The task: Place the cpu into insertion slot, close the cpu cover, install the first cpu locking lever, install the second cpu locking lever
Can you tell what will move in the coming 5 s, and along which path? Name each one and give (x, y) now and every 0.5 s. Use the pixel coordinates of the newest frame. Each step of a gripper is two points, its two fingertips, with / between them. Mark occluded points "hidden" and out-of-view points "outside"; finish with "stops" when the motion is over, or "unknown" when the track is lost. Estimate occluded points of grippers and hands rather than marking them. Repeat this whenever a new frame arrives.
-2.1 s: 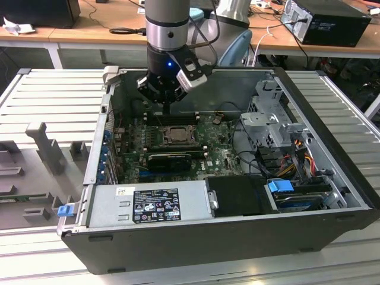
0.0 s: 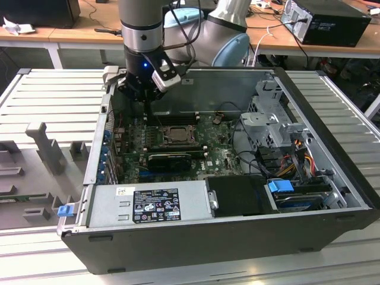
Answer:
first metal CPU locking lever: (159, 121) (160, 121) (162, 120) (166, 120) (174, 121) stops
gripper: (148, 113)/(147, 113) (151, 113)/(150, 113) (158, 113)/(157, 113) (159, 113)/(159, 113) (165, 113)/(164, 113) (170, 113)/(170, 113) (174, 113)/(173, 113) (174, 110)/(173, 110) (176, 113)/(176, 113) (177, 116)/(177, 116) (178, 118)/(178, 118)

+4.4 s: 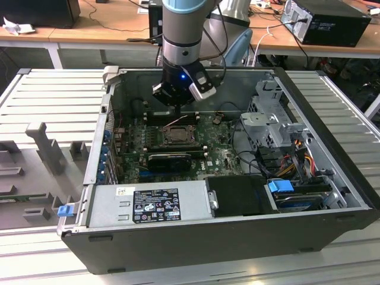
gripper: (177, 115)/(177, 115) (178, 117)/(178, 117) (179, 119)/(179, 119) (180, 121)/(180, 121) (180, 121)/(180, 121) (181, 121)/(180, 121) (181, 121)/(181, 121) (182, 121)/(182, 121) stops

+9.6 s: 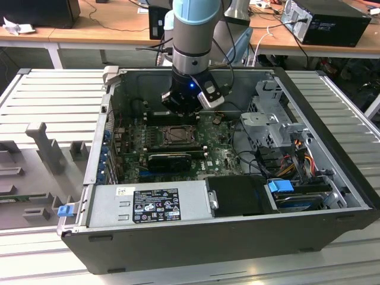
gripper: (185, 122)/(184, 122) (185, 123)/(184, 123) (185, 124)/(184, 124) (185, 122)/(185, 122) (185, 120)/(185, 120) (185, 120)/(185, 120) (185, 119)/(185, 119) (186, 115)/(185, 115) (186, 114)/(186, 114) (186, 116)/(186, 116) (186, 118)/(186, 118)

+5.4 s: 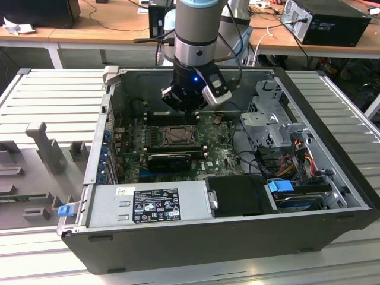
gripper: (187, 121)/(187, 121) (187, 130)/(187, 130) (187, 134)/(187, 135) (186, 137)/(186, 137) (179, 138)/(179, 138) (178, 138)/(177, 138) (176, 139)/(176, 139) (174, 142)/(174, 142) (172, 142)/(172, 142) (170, 143)/(170, 143) (166, 143)/(166, 143)

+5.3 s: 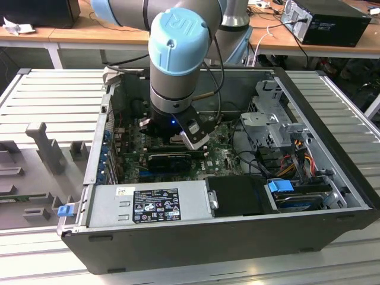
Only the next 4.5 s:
gripper: (166, 141)/(166, 141) (165, 138)/(165, 138) (165, 136)/(164, 136) (165, 129)/(165, 129) (172, 129)/(171, 129) (174, 134)/(174, 134) (175, 135)/(174, 135) (172, 138)/(172, 138) (170, 141)/(169, 141) (169, 142)/(169, 142)

